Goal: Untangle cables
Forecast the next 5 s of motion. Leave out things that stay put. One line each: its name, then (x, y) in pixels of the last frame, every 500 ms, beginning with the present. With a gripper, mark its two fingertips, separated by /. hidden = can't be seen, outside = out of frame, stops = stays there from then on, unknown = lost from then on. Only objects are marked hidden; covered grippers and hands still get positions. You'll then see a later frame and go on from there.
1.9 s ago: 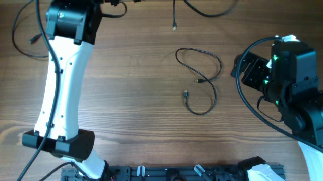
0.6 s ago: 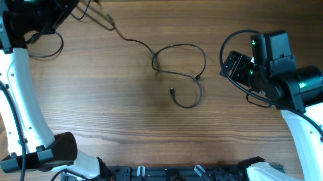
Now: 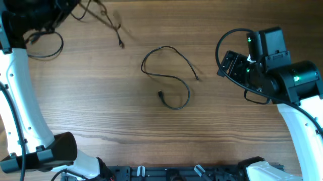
black USB cable: (98, 18) (48, 46) (29, 54) (42, 53) (40, 62) (34, 73) (23, 79) (30, 81) (38, 82) (45, 83) (49, 105)
robot's left gripper: outside (14, 37)/(14, 37) outside (14, 45)/(14, 44) (27, 39)/(27, 39) outside outside outside (20, 74)/(33, 49) (53, 59)/(72, 41) (31, 74)/(48, 53)

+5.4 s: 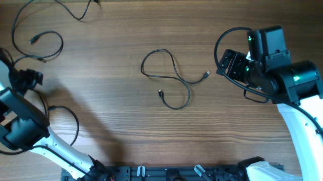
black USB cable: (49, 109) (49, 110) (58, 100) (55, 80) (55, 80) (55, 80) (55, 80) (55, 80) (54, 79) (54, 77) (53, 74)
robot's left gripper: (27, 105)/(41, 84) (45, 103)/(48, 98) (45, 94)/(45, 94) (43, 83)/(38, 69) (48, 87)/(49, 66) (83, 86)/(101, 70) (72, 88)/(96, 83) (83, 82)/(104, 82) (86, 86)/(105, 87) (92, 80)/(94, 80) (94, 69)/(94, 69)
robot's right gripper: (221, 62)/(250, 72) (221, 62)/(250, 72) (221, 62)/(250, 72) (220, 61)/(248, 71) (218, 62)/(246, 71) (216, 62)/(244, 71) (215, 61)/(243, 71) (215, 60)/(243, 70) stops

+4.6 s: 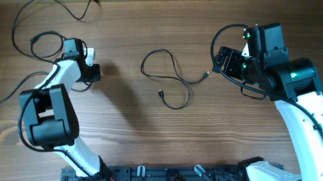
black USB cable: (54, 77) (53, 74) (53, 73) (53, 73) (53, 73) (53, 72) stops
thin black USB cable: (172, 78) (172, 78) (172, 78) (172, 78) (172, 78) (172, 78) (172, 78) (172, 78) (172, 78) (172, 78) (164, 66)
robot's left gripper: (94, 76)/(94, 76) (93, 68)/(95, 68) (58, 40)/(82, 34) outside/(4, 81) outside/(9, 87) (3, 102)/(13, 84) (6, 90)/(17, 71) outside/(6, 43) (138, 72)/(158, 63) (139, 74)/(153, 68) (145, 71)/(145, 71)
robot's right gripper: (215, 59)/(243, 68) (215, 60)/(243, 68) (215, 61)/(243, 70) (213, 61)/(240, 71) (213, 62)/(240, 72) (209, 63)/(235, 73) (208, 65)/(234, 76) (210, 64)/(237, 75) (212, 72)/(240, 82) stops

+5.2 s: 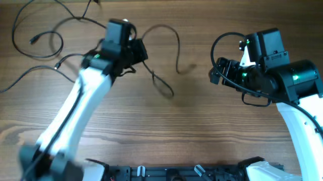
thin black USB cable: (159, 60) (105, 64) (61, 80) (36, 98) (31, 106) (30, 110) stops
robot's left gripper: (142, 50)/(142, 50) (91, 41)/(92, 40) (15, 91)/(15, 91) outside outside outside (35, 101)/(35, 101) (34, 101)/(34, 101) (47, 57)/(48, 55) (133, 62)/(157, 59) (130, 62)/(154, 59)
robot's right gripper: (211, 73)/(238, 82) (210, 73)/(238, 82) (210, 72)/(237, 81) (210, 72)/(237, 81) (210, 73)/(238, 81) (210, 70)/(237, 78) (207, 69)/(234, 77) (207, 69)/(234, 77) (207, 68)/(234, 77) (212, 76)/(240, 84) (254, 117)/(283, 127)

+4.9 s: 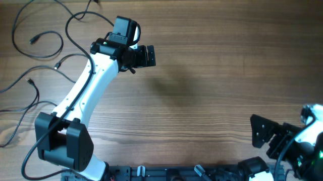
robot's left gripper: (130, 62)/(154, 59) (130, 62)/(154, 59) (130, 62)/(154, 59) (130, 62)/(154, 59) (130, 62)/(154, 59) (130, 62)/(154, 59) (130, 62)/(154, 59) (130, 62)/(154, 59) (130, 62)/(154, 59) (129, 65)/(153, 62) (124, 77)/(148, 74)
robot's right gripper: (252, 115)/(282, 123) (255, 112)/(276, 132) (260, 116)/(281, 136) (225, 102)/(254, 90) (217, 101)/(245, 86) (222, 96)/(249, 88) (229, 94)/(256, 90) stops

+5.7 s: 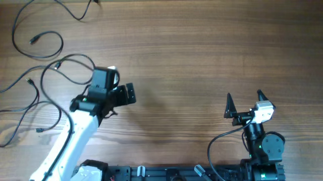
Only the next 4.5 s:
robot's left gripper: (110, 96)/(133, 91) (93, 103)/(116, 96) (89, 104)/(111, 98) (88, 97)/(112, 95) (83, 97)/(109, 95) (76, 98)/(103, 94) (82, 96)/(109, 95) stops

